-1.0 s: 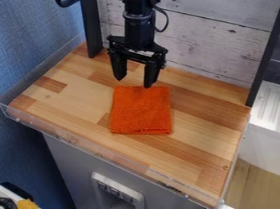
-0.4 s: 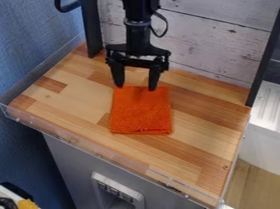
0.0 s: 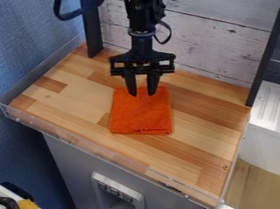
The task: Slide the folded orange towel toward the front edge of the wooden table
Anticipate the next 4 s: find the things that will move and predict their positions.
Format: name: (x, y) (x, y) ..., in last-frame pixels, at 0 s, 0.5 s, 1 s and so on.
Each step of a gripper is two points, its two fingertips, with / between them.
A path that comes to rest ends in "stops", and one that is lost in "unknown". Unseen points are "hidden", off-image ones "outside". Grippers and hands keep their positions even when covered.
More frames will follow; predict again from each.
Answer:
black robot gripper: (133, 96)/(151, 96) (142, 104)/(149, 104) (145, 101)/(150, 100) (143, 103)/(147, 102) (142, 105)/(147, 104) (145, 108)/(150, 107) (145, 108)/(150, 107) (146, 109)/(150, 108) (145, 115)/(150, 114)

